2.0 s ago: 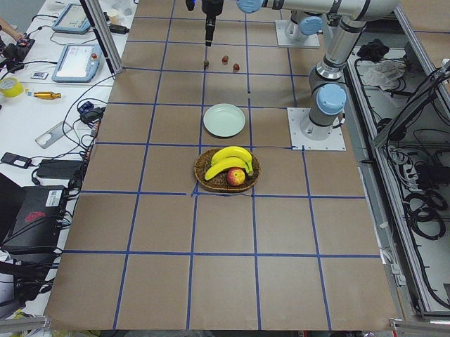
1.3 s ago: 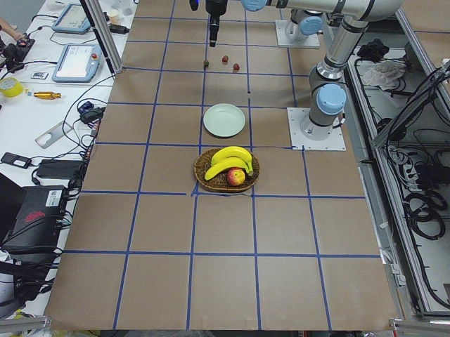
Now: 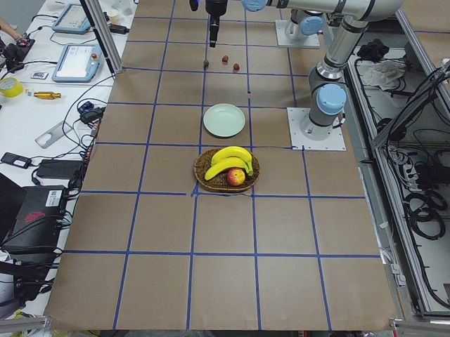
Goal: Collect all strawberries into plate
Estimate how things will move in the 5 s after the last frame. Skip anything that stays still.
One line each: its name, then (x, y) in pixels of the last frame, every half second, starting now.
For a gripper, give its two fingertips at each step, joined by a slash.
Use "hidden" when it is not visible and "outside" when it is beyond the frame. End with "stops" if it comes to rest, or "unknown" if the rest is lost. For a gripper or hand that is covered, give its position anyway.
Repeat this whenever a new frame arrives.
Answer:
red strawberry: (225, 59) (225, 59) (225, 59) (225, 59) (225, 59) (225, 59) (225, 59) (225, 59) (224, 62) (222, 66) (223, 73)
right gripper: outside outside outside (222, 51)/(229, 41) (222, 58)/(230, 48) (223, 60)/(230, 51) (223, 61)/(230, 53) (224, 61)/(228, 57) (223, 64)/(227, 61) (221, 67)/(226, 64) (221, 69)/(227, 64)

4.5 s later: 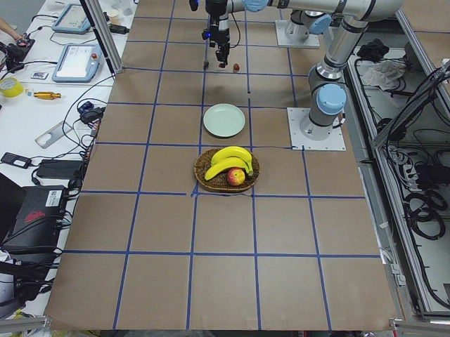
red strawberry: (222, 65) (223, 72) (223, 79) stops
red strawberry: (236, 67) (236, 67) (236, 67) (236, 67) (236, 67) (236, 67) (235, 68) (232, 70) (229, 73) (230, 78) (231, 80)
right gripper: (221, 67)/(226, 64) (221, 69)/(227, 64) (220, 70)/(227, 63) (223, 71)/(230, 63) (228, 71)/(235, 64) (233, 70)/(240, 64) (234, 71)/(241, 66) (231, 73)/(236, 69) (228, 74)/(233, 71) (226, 74)/(234, 70) (218, 71)/(229, 66)

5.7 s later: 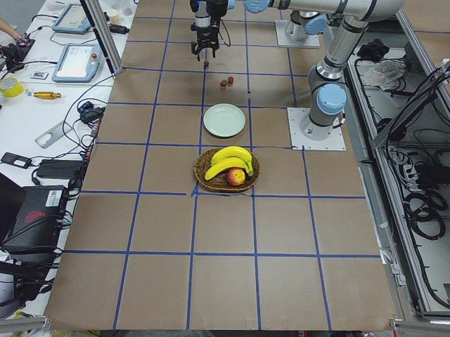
dark red strawberry with green top: (206, 63) (206, 63) (206, 63) (207, 64) (211, 68) (216, 72) (219, 76) stops
left gripper: (213, 48)/(214, 41) (213, 48)/(214, 41) (213, 48)/(214, 41) (213, 48)/(214, 41) (213, 48)/(214, 41) (213, 48)/(214, 41) (213, 48)/(214, 41) (214, 48)/(214, 42) (213, 56)/(214, 49) (211, 71)/(211, 64) (210, 80)/(210, 73)
right gripper: (198, 61)/(214, 58) (200, 62)/(212, 60) (202, 64)/(210, 62) (204, 65)/(209, 64) (208, 70)/(214, 68) (212, 74)/(218, 72) (215, 76)/(222, 73) (212, 64)/(224, 59) (210, 58)/(225, 51) outside outside

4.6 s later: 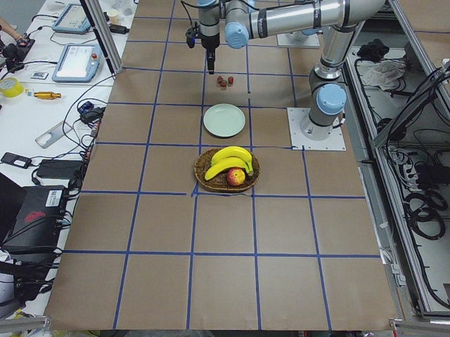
dark red strawberry with green top: (220, 79) (220, 79) (220, 79) (220, 79) (217, 78) (215, 76) (216, 87) (218, 102) (217, 108) (217, 110) (216, 112)
left gripper: (211, 74)/(211, 67) (209, 81)/(209, 74) (213, 85)/(212, 78) (218, 86)/(216, 79) (217, 84)/(215, 78) (215, 81)/(214, 76) (217, 90)/(215, 86) (219, 105)/(217, 101) (221, 103)/(220, 98) (223, 96)/(223, 90) (225, 90)/(225, 83)

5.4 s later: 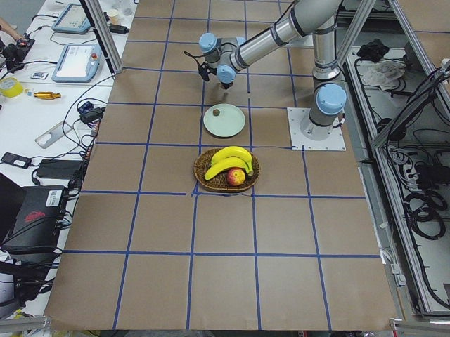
red strawberry: (225, 83) (222, 86) (219, 89) (218, 95) (224, 112) (226, 120) stops
left gripper: (226, 88)/(225, 81) (223, 91)/(221, 84) (219, 93)/(218, 87) (217, 98)/(216, 93) (223, 114)/(223, 110) (226, 111)/(225, 106) (227, 98)/(226, 90) (229, 93)/(229, 85) (232, 88)/(231, 80) stops

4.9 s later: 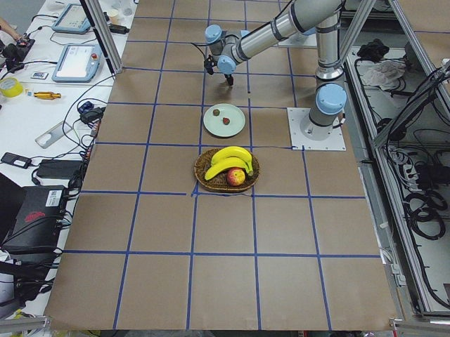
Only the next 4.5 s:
red strawberry: (230, 80) (229, 90) (227, 99) (226, 109) stops
left gripper: (231, 84)/(230, 79) (229, 94)/(228, 89) (226, 103)/(226, 98) (224, 112)/(224, 107) (220, 90)/(220, 85) (215, 65)/(215, 59) (210, 44)/(211, 37) (210, 45)/(211, 39) stops

